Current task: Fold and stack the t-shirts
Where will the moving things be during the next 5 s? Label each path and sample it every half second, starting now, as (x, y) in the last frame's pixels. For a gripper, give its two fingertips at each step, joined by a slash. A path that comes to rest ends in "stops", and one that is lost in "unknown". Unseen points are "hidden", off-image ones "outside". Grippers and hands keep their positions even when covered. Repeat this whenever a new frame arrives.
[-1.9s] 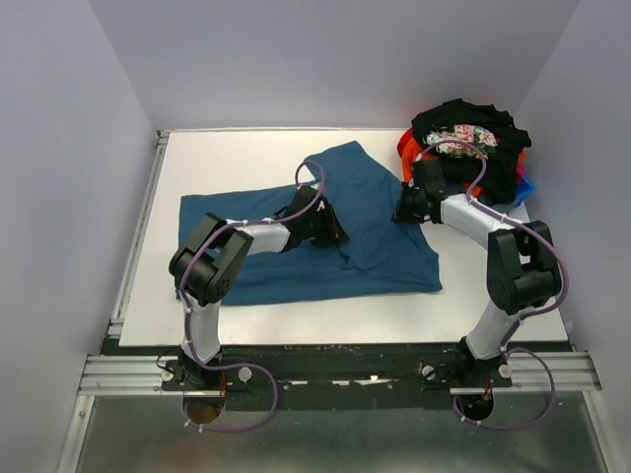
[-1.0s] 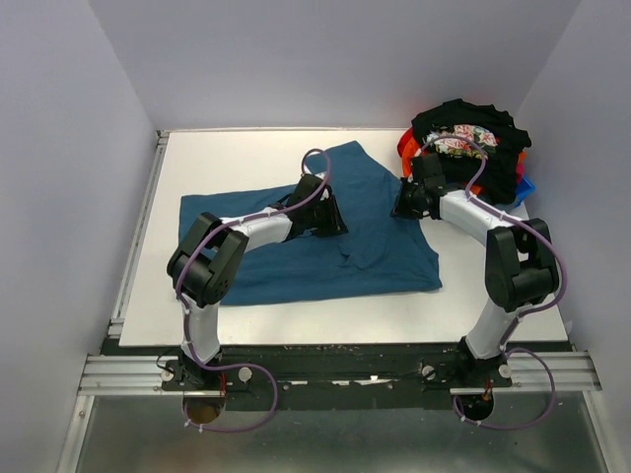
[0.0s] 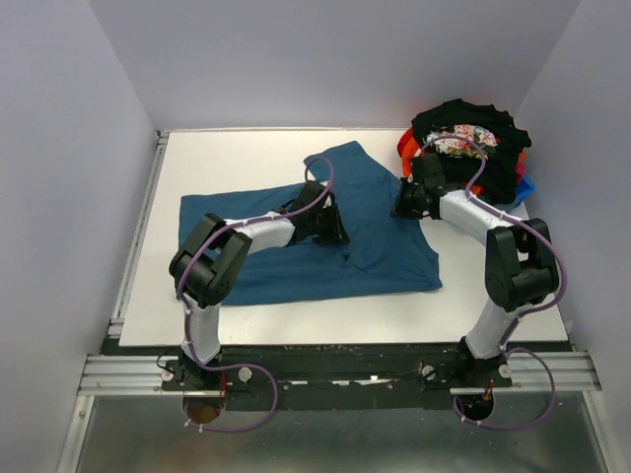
robot's left gripper: (343, 242)/(349, 241) (346, 245)/(349, 244) (347, 245)/(347, 245) (344, 237)/(344, 237) (340, 243)/(348, 243) (344, 243)/(344, 243) (342, 236)/(342, 236) (328, 228)/(349, 229) (251, 191)/(280, 185) (188, 201)/(211, 186) (178, 212)/(197, 194)
robot's right gripper: (393, 213)/(393, 213) (393, 213)/(393, 213) (393, 213)/(393, 213) (392, 210)/(392, 210) (392, 211)/(392, 211) (392, 211)/(392, 211) (390, 208)/(390, 208) (388, 209)/(391, 210) (378, 161)/(387, 164) (363, 142)/(376, 146) (365, 144)/(376, 149)

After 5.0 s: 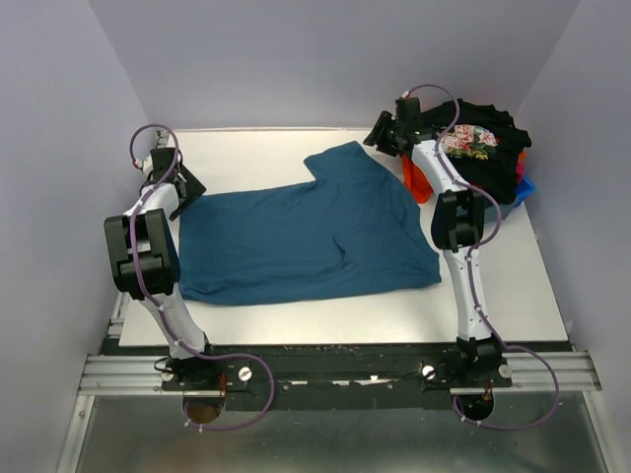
robot's left gripper: (178, 212)/(197, 194) (179, 214)/(197, 196) (182, 216)/(199, 198) (185, 214)/(201, 196) (186, 204)/(201, 188) (192, 193)/(202, 182) (196, 192)/(202, 186) (199, 190)/(199, 190) (200, 192)/(200, 192) (199, 190)/(199, 190) (193, 185)/(193, 185)
robot's right gripper: (365, 144)/(376, 149) (373, 162)/(384, 169) (388, 185)/(394, 187) (404, 205)/(404, 205) (399, 181)/(409, 184) (389, 164)/(402, 168) (382, 163)/(397, 168) (382, 163)/(395, 168) (387, 171)/(387, 171) (391, 148)/(391, 148) (391, 147)/(391, 147)

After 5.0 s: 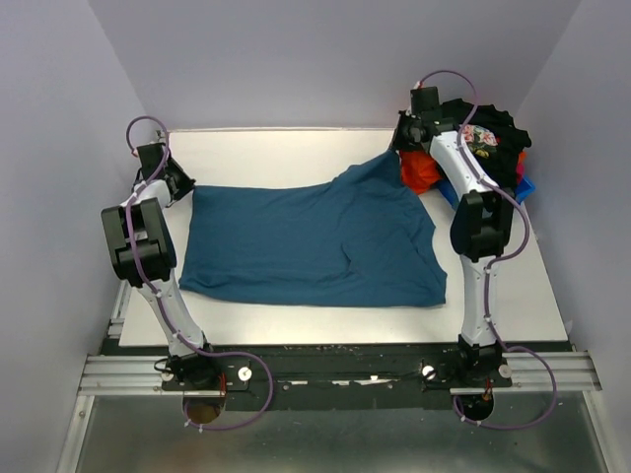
teal blue t-shirt: (319, 242) (319, 245) (317, 247) (315, 251) (314, 255) (314, 261) stops
robot's left gripper: (193, 185)/(193, 185) (195, 190)/(195, 190) (195, 198)/(195, 198) (183, 200)/(183, 200) (180, 207)/(180, 207) (186, 225)/(188, 222) (181, 214)/(194, 197) (280, 198)/(290, 195) (321, 218)/(331, 216) (327, 222)/(334, 221) (336, 221)/(345, 221)
robot's right gripper: (391, 147)/(391, 147) (393, 164)/(393, 164) (402, 175)/(402, 175) (408, 182)/(408, 182) (412, 199)/(412, 199) (410, 256)/(412, 257) (372, 218)/(385, 220) (369, 225)/(381, 225) (369, 231)/(373, 231) (371, 235)/(371, 235) (372, 247)/(378, 247)

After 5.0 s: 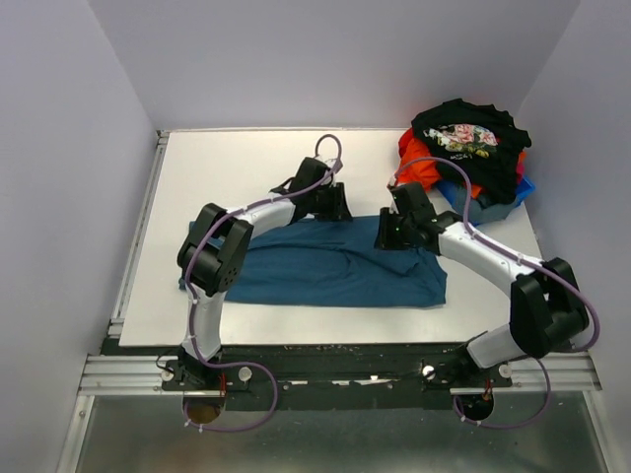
robot's left gripper: (344, 219)/(352, 219) (362, 227)/(370, 228) (364, 229)/(370, 230) (369, 241)/(369, 241) (368, 240)/(370, 241) (366, 243)/(369, 244) (367, 241)/(368, 242) (362, 243)/(372, 248) (364, 241)/(367, 243) (363, 247)/(363, 247) (363, 247)/(363, 247)
robot's right gripper: (376, 245)/(382, 245) (392, 234)/(392, 234) stops

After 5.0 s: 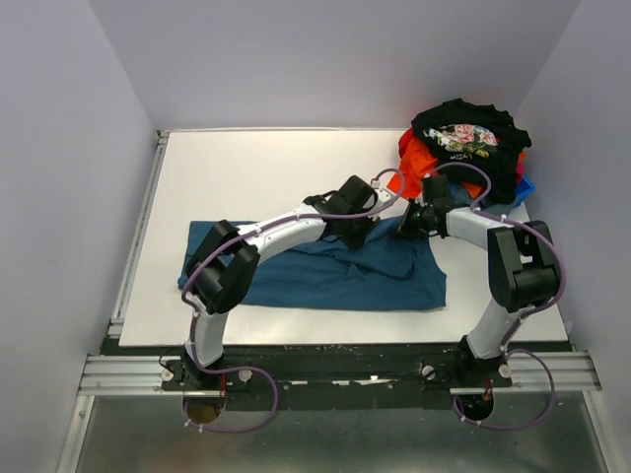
robot's left gripper: (363, 247)/(363, 247) (346, 273)/(346, 273) (339, 269)/(352, 280) (364, 233)/(376, 237) (364, 223)/(375, 225) (368, 219)/(379, 221) (370, 220)/(380, 222) (370, 221)/(380, 223) (366, 220)/(380, 223) (311, 215)/(316, 215) (269, 228)/(269, 228)
robot's right gripper: (393, 234)/(393, 234) (393, 234)/(393, 234) (395, 232)/(395, 232) (391, 256)/(394, 258) (385, 281)/(385, 281) (388, 272)/(399, 277) (381, 266)/(394, 272) (381, 295)/(394, 301) (402, 281)/(402, 281) (409, 251)/(409, 251) (407, 252)/(407, 252)

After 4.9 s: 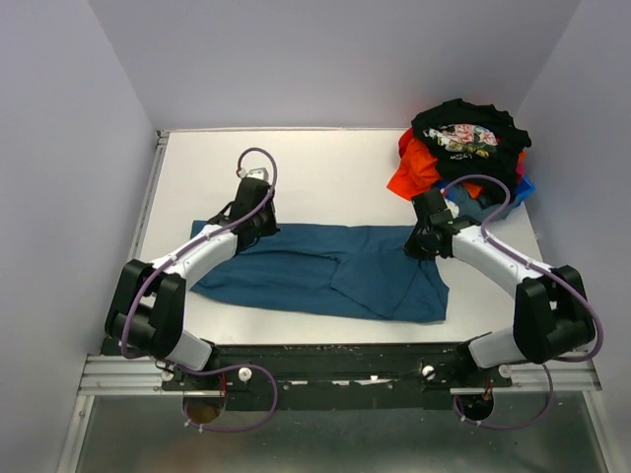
teal blue t-shirt: (317, 269) (316, 268) (315, 266) (313, 268) (311, 268) (311, 268) (307, 262) (284, 244) (275, 239) (274, 239) (292, 236)
robot's left gripper: (276, 225)/(276, 225) (265, 242)/(265, 242) (275, 259)/(275, 259) (302, 292)/(302, 292) (277, 229)/(300, 219) (294, 224)/(314, 220) (316, 209)/(316, 209) (257, 183)/(257, 183) (247, 181)/(247, 181) (245, 181)/(245, 181) (254, 191)/(254, 191)
robot's right gripper: (408, 253)/(408, 253) (404, 259)/(404, 259) (370, 238)/(370, 238) (341, 213)/(341, 213) (353, 216)/(366, 217) (378, 250)/(390, 253) (383, 259)/(395, 263) (355, 268)/(375, 274) (304, 265)/(318, 270) (307, 269)/(307, 269) (353, 250)/(353, 250)

